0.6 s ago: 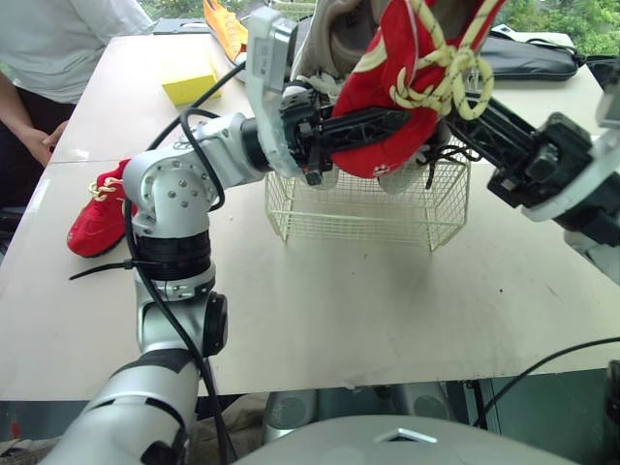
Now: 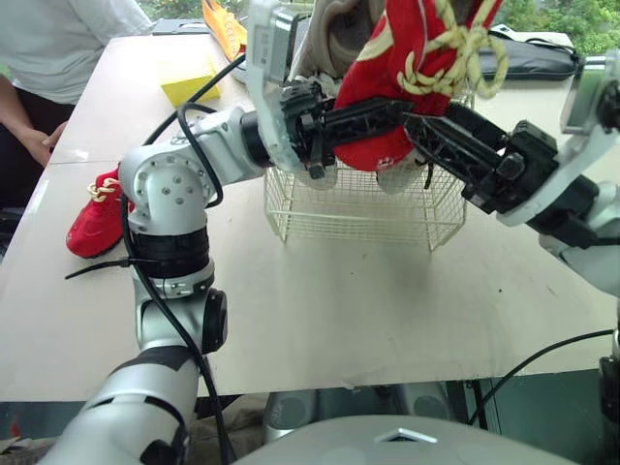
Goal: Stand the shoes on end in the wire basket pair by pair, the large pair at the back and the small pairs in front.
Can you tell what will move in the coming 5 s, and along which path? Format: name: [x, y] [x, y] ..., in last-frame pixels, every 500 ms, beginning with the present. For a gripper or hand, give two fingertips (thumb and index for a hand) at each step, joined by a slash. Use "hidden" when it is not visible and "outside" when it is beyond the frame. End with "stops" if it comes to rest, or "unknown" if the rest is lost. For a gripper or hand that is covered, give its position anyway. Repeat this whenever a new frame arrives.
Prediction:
small red shoe with yellow laces: [412, 70] [421, 101] [431, 132] [435, 165] [416, 196] [411, 181] stops
small red shoe with yellow laces: [116, 207] [116, 207] [116, 207] [116, 207] [116, 207] [116, 207] [116, 207] [116, 207] [134, 214] [160, 226] [203, 251]
left gripper: [415, 106]/[404, 120] [380, 150]/[374, 177] [345, 195]/[343, 234] [319, 228]/[321, 276] [319, 217]/[326, 264] [287, 217]/[298, 259] [204, 205]/[207, 231] [120, 193]/[116, 202] [131, 212]/[124, 218] [167, 238]/[160, 245] [213, 264]/[207, 271]
right gripper: [402, 115]/[426, 100] [420, 138]/[439, 122] [439, 160]/[451, 144] [451, 186]/[459, 169] [443, 215]/[456, 191] [445, 217]/[473, 170] [418, 235]/[436, 171] [391, 253]/[400, 172] [390, 259]/[403, 173] [395, 261]/[413, 175] [393, 262]/[407, 179]

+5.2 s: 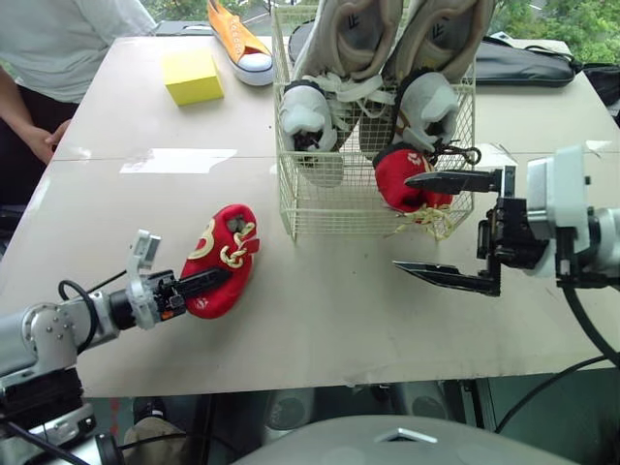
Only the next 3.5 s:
small red shoe with yellow laces: [221, 261] [217, 259] [219, 249] [231, 210] [280, 128] [318, 146] [323, 178] [322, 179]
left gripper: [232, 274]/[226, 282] [216, 256]/[212, 257] [210, 239]/[206, 238] [217, 211]/[213, 213] [265, 147]/[257, 139] [297, 166]/[290, 148] [303, 202]/[288, 177] [309, 215]/[276, 187]
right gripper: [392, 263]/[404, 181] [391, 267]/[404, 186] [391, 271]/[405, 191] [398, 270]/[414, 194] [424, 256]/[444, 183] [435, 253]/[460, 181] [418, 235]/[437, 187] [389, 202]/[392, 195]
human hand on the left: [56, 140]/[52, 163] [56, 145]/[47, 170] [54, 149]/[43, 173] [55, 147]/[41, 170] [59, 147]/[41, 175] [59, 151]/[37, 176] [59, 152]/[37, 172] [56, 154]/[43, 168]

